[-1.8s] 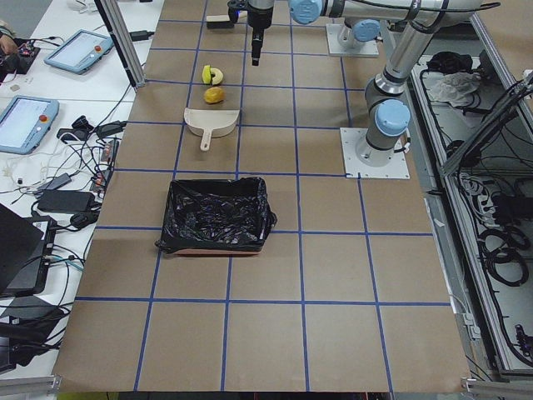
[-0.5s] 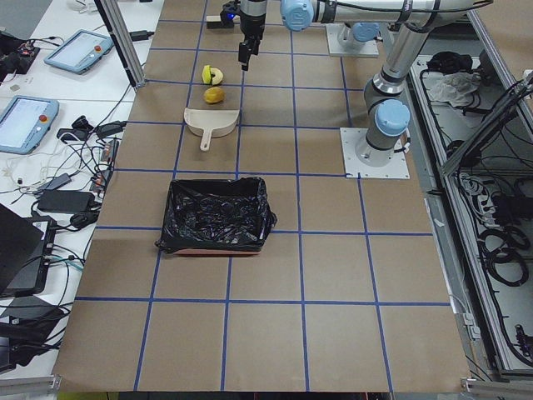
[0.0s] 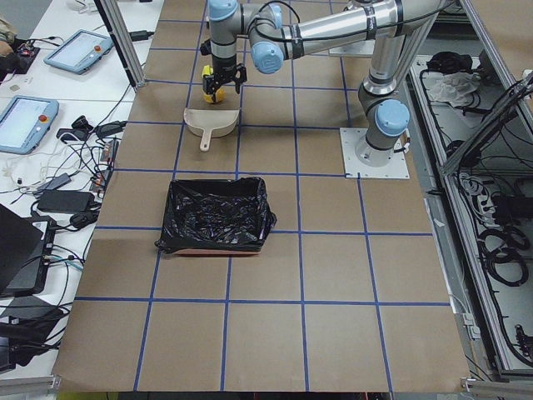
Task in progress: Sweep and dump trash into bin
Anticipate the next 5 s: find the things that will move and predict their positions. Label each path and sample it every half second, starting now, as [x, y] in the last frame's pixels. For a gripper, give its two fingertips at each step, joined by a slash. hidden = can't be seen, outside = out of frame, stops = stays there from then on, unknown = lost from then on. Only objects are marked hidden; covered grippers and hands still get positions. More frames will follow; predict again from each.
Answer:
hand brush with black bristles: [227, 19] [227, 19] [227, 19] [227, 19] [227, 19] [227, 19] [227, 19] [227, 19] [226, 18] [224, 22] [221, 31]
robot's left gripper: [219, 95]/[239, 86] [202, 121]/[226, 117] [195, 130]/[218, 128] [194, 132]/[217, 130] [192, 136]/[215, 135] [195, 140]/[217, 138] [196, 142]/[218, 141] [200, 143]/[216, 143] [203, 143]/[211, 143] stops
robot's right gripper: outside outside [246, 5]/outside [246, 13]/[245, 3] [247, 16]/[246, 7] [248, 20]/[247, 12] [248, 20]/[247, 14] [248, 19]/[248, 15] [248, 18]/[247, 15] [242, 19]/[242, 16] [236, 28]/[237, 26]

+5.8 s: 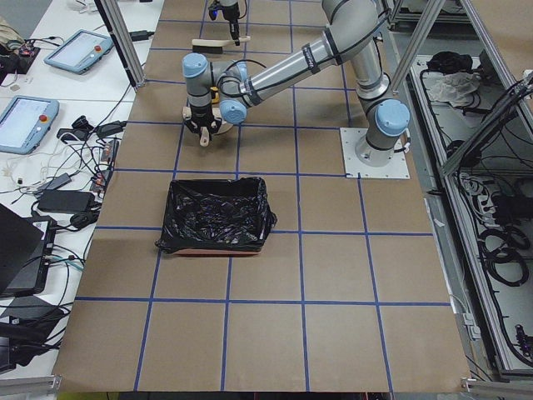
hand brush with black bristles: [217, 44] [219, 53] [222, 61] [222, 65] [222, 68] hidden hidden hidden hidden hidden hidden
orange-brown potato-shaped lump: [214, 95] [214, 95] [214, 95] [214, 95] [214, 97] [213, 103] [213, 108] [213, 113] stops
pale curved croissant piece: hidden hidden hidden hidden [217, 88] [217, 95] [217, 101] [217, 106] stops
robot's right gripper: [238, 45]/[238, 42] [237, 54]/[238, 51] [240, 61]/[240, 58] [241, 68]/[241, 65] [240, 77]/[240, 74] [243, 86]/[243, 83] [245, 97]/[246, 93] [246, 102]/[247, 99] [247, 109]/[248, 106] [246, 105]/[247, 102] [247, 95]/[248, 92]

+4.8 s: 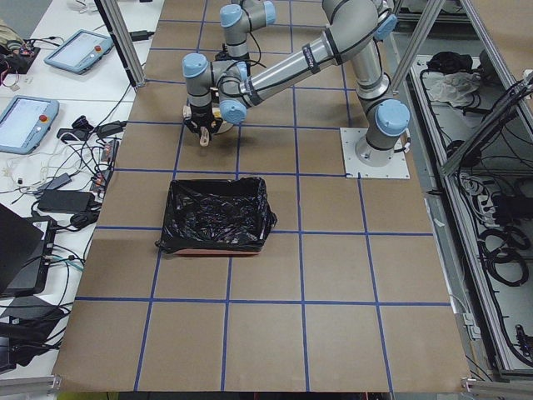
beige dustpan: [210, 122] [208, 120] [205, 118] [202, 119] [202, 132] [208, 153] [222, 182] [229, 203] [227, 211] stops
hand brush with black bristles: hidden [220, 68] [215, 28] [218, 9] [223, 8] [227, 11] [227, 13] [227, 15] [227, 16] [231, 17] [232, 17]
yellow sponge: hidden hidden hidden hidden hidden hidden hidden hidden [210, 197] [210, 188] [212, 185]
orange-brown potato-shaped lump: [212, 116] [211, 115] [209, 114] [207, 115] [210, 129] [215, 151] [224, 179] [229, 198] [226, 205] [227, 195] hidden
pale curved croissant piece: [217, 109] [217, 109] [215, 108] [214, 109] [218, 124] [226, 148] [236, 177] [242, 198] [240, 207] [244, 201] [248, 201]
robot's left gripper: [202, 139]/[210, 139] [201, 138]/[209, 138] [199, 138]/[207, 138] [197, 141]/[206, 141] [197, 155]/[206, 154] [201, 187]/[212, 187] [206, 213]/[217, 215] [201, 228]/[213, 231] [193, 233]/[204, 237] [188, 223]/[198, 227] [185, 219]/[195, 224]
robot's right gripper: [247, 101]/[248, 98] [243, 74]/[244, 70] [237, 29]/[238, 25] [241, 9]/[241, 6] [246, 5]/[246, 2] [247, 10]/[247, 7] [246, 13]/[246, 10] [247, 14]/[247, 11] [247, 15]/[247, 12] [247, 16]/[247, 12] [246, 14]/[246, 6]

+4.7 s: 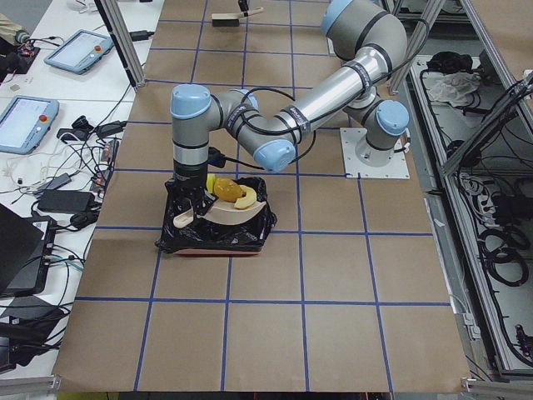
beige dustpan: [226, 209] [225, 211] [225, 212] [221, 212] [215, 212] [214, 209] [215, 203] [214, 199] [214, 194] [215, 193] [218, 186]
yellow sponge: [210, 183] [213, 186] [214, 187] [212, 188] [209, 191] [209, 190] [210, 193] [208, 200] [207, 206] [205, 211] [204, 213]
orange-brown potato-shaped lump: [227, 190] hidden hidden hidden [232, 214] [232, 217] stops
pale curved croissant piece: [247, 198] [249, 202] [250, 205] stops
robot's left gripper: [187, 220]/[197, 224] [185, 219]/[195, 224] [184, 218]/[193, 223] [174, 214]/[184, 220] [171, 204]/[180, 209] [172, 196]/[181, 202] [181, 190]/[190, 195] [183, 182]/[193, 187] [180, 170]/[191, 175] [184, 172]/[195, 177] [183, 175]/[192, 180]
robot's right gripper: [247, 16]/[247, 12] [244, 11]/[245, 0] outside outside outside outside outside outside outside stops

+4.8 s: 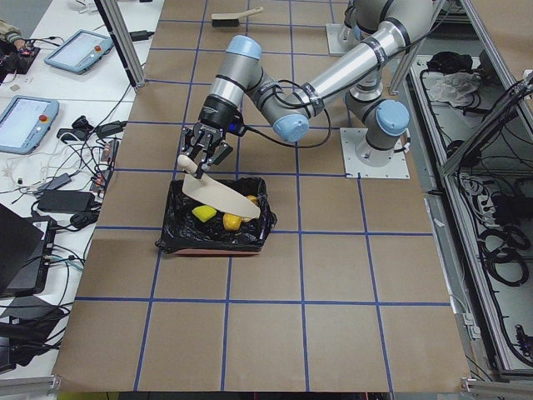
beige dustpan: [217, 194] [219, 172] [217, 151] [208, 130] [201, 112] [202, 115] [207, 116] [213, 117] [212, 119] [210, 123] [209, 124]
robot's left gripper: [185, 175]/[195, 180] [181, 170]/[190, 175] [187, 154]/[197, 159] [194, 134]/[203, 136] [195, 132]/[204, 131] [197, 135]/[205, 134] [197, 133]/[205, 133] [197, 133]/[205, 134] [196, 135]/[204, 136] [193, 133]/[206, 134] [191, 111]/[211, 112]

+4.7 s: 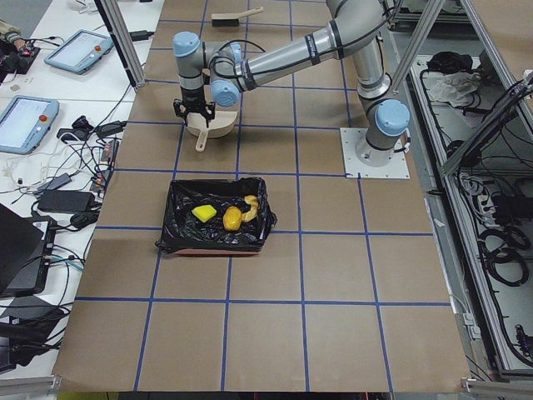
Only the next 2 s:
robot's left gripper: [190, 128]/[207, 129] [196, 100]/[216, 100] [213, 75]/[233, 69] [227, 67]/[240, 53] [238, 63]/[244, 45]

